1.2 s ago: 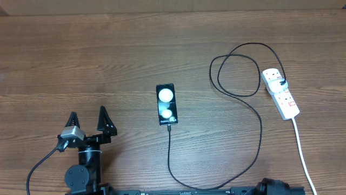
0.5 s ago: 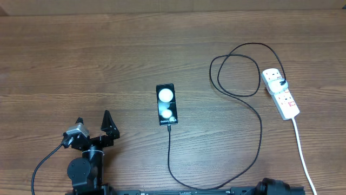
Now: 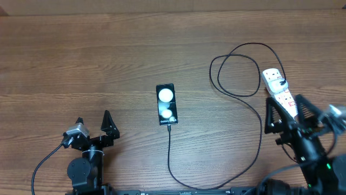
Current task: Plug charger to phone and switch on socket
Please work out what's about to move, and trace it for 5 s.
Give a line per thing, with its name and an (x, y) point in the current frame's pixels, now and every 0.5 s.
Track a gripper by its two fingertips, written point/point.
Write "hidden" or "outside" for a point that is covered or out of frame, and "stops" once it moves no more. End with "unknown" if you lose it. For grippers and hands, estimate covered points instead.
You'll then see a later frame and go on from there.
robot's left gripper: (81, 119)/(106, 112) (81, 119)/(106, 112) (81, 119)/(106, 112) (81, 119)/(106, 112) (81, 119)/(106, 112) (81, 119)/(106, 112) (81, 119)/(106, 112) (83, 119)/(107, 112) (88, 115)/(117, 114) stops
robot's right gripper: (270, 97)/(296, 95) (273, 86)/(296, 92) (273, 88)/(297, 94) (269, 98)/(292, 102) (264, 103)/(289, 108) (258, 107)/(285, 110) stops

